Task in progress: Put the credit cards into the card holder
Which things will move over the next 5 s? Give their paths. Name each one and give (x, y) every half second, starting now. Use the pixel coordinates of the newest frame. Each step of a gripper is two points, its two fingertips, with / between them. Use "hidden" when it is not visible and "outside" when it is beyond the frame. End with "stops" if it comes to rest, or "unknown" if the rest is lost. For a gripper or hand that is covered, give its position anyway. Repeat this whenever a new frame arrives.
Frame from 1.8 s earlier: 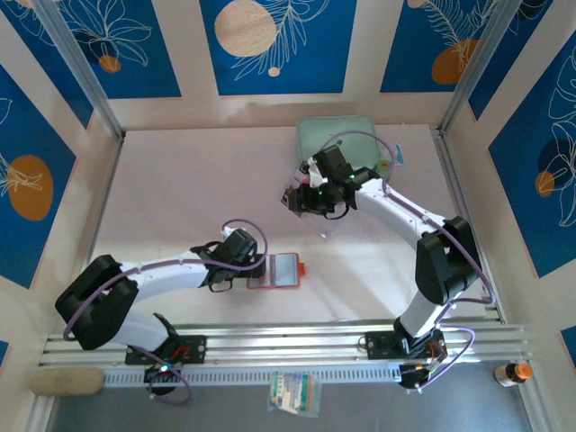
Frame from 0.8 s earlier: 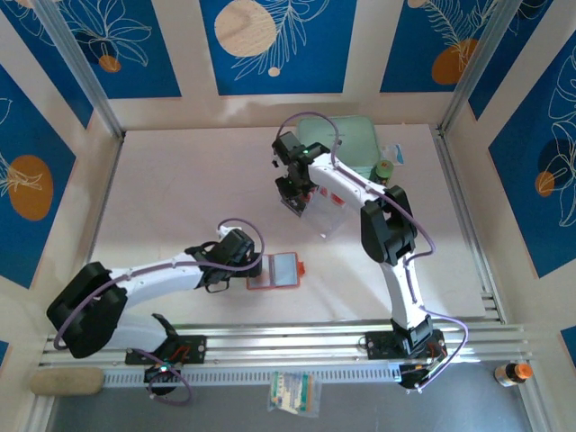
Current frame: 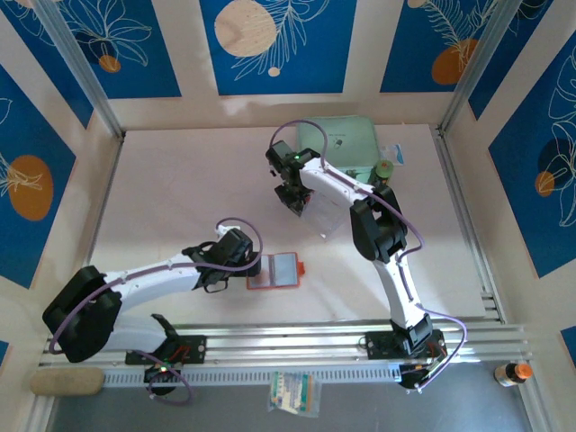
black credit card: (293, 202) (290, 198) hidden hidden hidden (277, 256) (274, 257) (275, 261) (275, 264) stops
robot's right gripper: (295, 199)/(297, 198) (293, 199)/(293, 199) (288, 185)/(288, 185) (295, 228)/(295, 228) (288, 256)/(288, 256) (285, 255)/(285, 255) (281, 256)/(281, 256) (283, 260)/(283, 260) (283, 262)/(283, 262) (282, 264)/(282, 264) (284, 268)/(284, 268)

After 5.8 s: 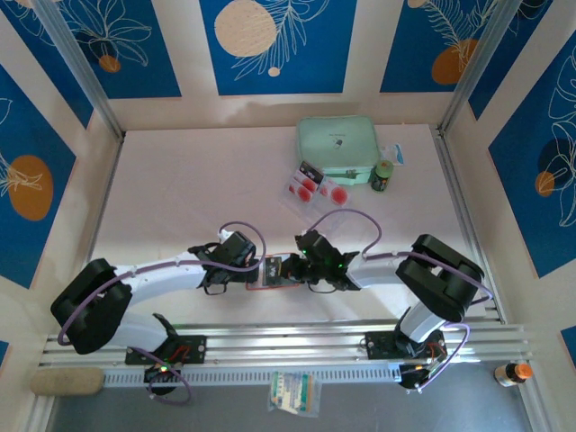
black credit card: (273, 270) (267, 271) (264, 271) (261, 271) (257, 272) stops
robot's left gripper: (219, 267)/(250, 269) (218, 267)/(249, 270) (210, 262)/(242, 262) (201, 274)/(234, 274) (204, 274)/(236, 275) (204, 274)/(236, 275) (204, 274)/(236, 274) (204, 274)/(236, 275) (204, 270)/(236, 270) (200, 267)/(233, 266) (201, 275)/(233, 274)
robot's right gripper: (282, 271)/(282, 271) (271, 270)/(274, 271) (274, 264)/(280, 265) (270, 268)/(270, 268) (263, 271)/(263, 271) (264, 263)/(264, 263) (270, 265)/(270, 265) (265, 269)/(265, 269) (265, 269)/(265, 269) (270, 278)/(270, 278) (267, 279)/(267, 279)

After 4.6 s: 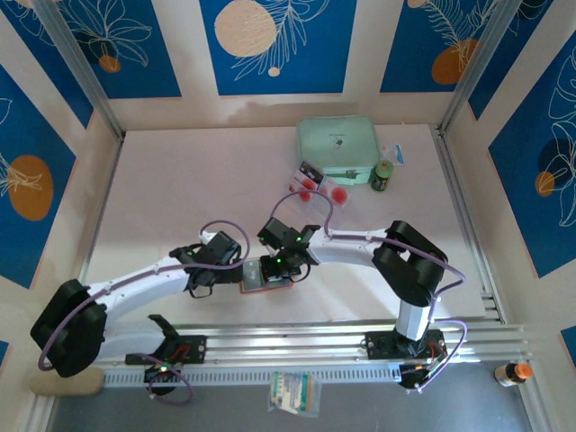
robot's left gripper: (200, 270)/(233, 269) (201, 276)/(233, 275) (202, 276)/(234, 275) (202, 269)/(235, 267) (208, 255)/(240, 252) (218, 259)/(248, 255) (224, 262)/(253, 258) (229, 265)/(258, 261) (230, 265)/(259, 261) (238, 264)/(267, 261) (245, 260)/(272, 257)
robot's right gripper: (269, 278)/(269, 278) (267, 279)/(267, 279) (264, 280)/(264, 280) (264, 279)/(264, 279) (276, 263)/(276, 263) (282, 267)/(282, 267) stops

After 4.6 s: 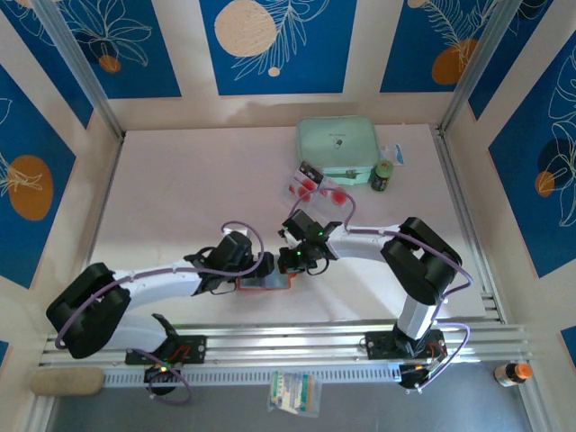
orange card holder: (265, 273) (267, 272) (271, 272) (274, 272) (273, 272) (280, 269) stops
robot's left gripper: (240, 264)/(269, 262) (247, 255)/(274, 252) (255, 253)/(279, 248) (257, 253)/(280, 248) (257, 253)/(281, 248) (278, 252)/(301, 249) (282, 264)/(306, 261) (281, 260)/(307, 260) (255, 230)/(283, 230) (210, 234)/(240, 226) (207, 248)/(238, 243)
robot's right gripper: (283, 270)/(283, 270) (283, 270)/(283, 270) (286, 267)/(286, 267) (294, 256)/(302, 255) (301, 264)/(301, 264) (300, 259)/(300, 259) (314, 238)/(321, 240) (322, 240)/(327, 242) (302, 252)/(307, 252) (260, 261)/(265, 259) (275, 271)/(276, 270)

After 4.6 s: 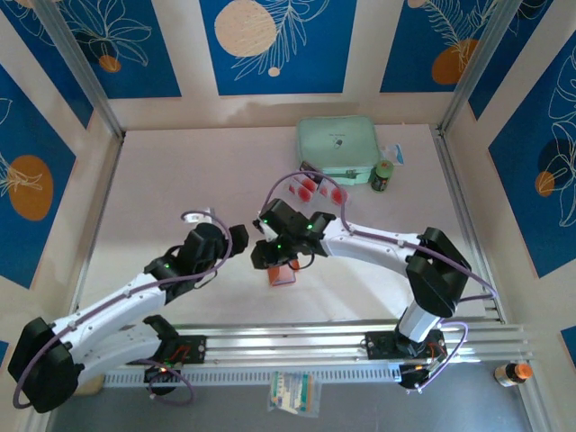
robot's left gripper: (209, 237)/(239, 229) (209, 247)/(240, 243) (226, 248)/(258, 248) (243, 258)/(275, 261) (244, 254)/(275, 260) stops
robot's right gripper: (257, 262)/(262, 261) (281, 273)/(281, 273) (295, 276)/(295, 276) (293, 275)/(293, 275) (307, 252)/(311, 253) (298, 254)/(304, 254) stops

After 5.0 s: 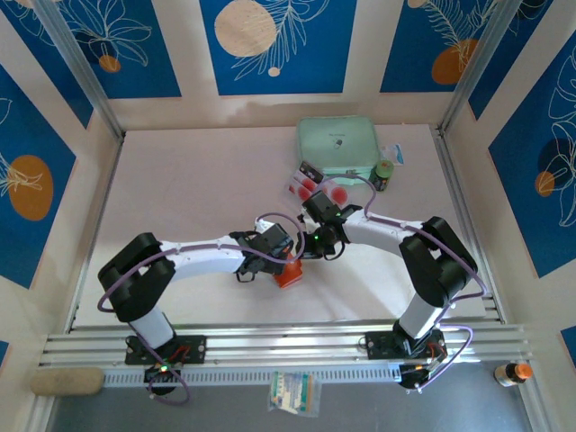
robot's left gripper: (245, 253)/(275, 261) (245, 253)/(275, 261) (244, 253)/(275, 261) (244, 253)/(275, 261) (244, 253)/(275, 261) (244, 253)/(275, 261) (237, 263)/(268, 268) (236, 262)/(268, 267) (235, 249)/(267, 253) (224, 236)/(257, 237) (189, 208)/(225, 207)
robot's right gripper: (301, 256)/(301, 256) (296, 258)/(296, 258) (293, 260)/(293, 260) (292, 261)/(292, 261) (293, 262)/(293, 262) (293, 264)/(293, 264) (293, 264)/(293, 264) (295, 268)/(295, 268) (298, 275)/(298, 275) (301, 253)/(315, 257) (347, 213)/(376, 223)

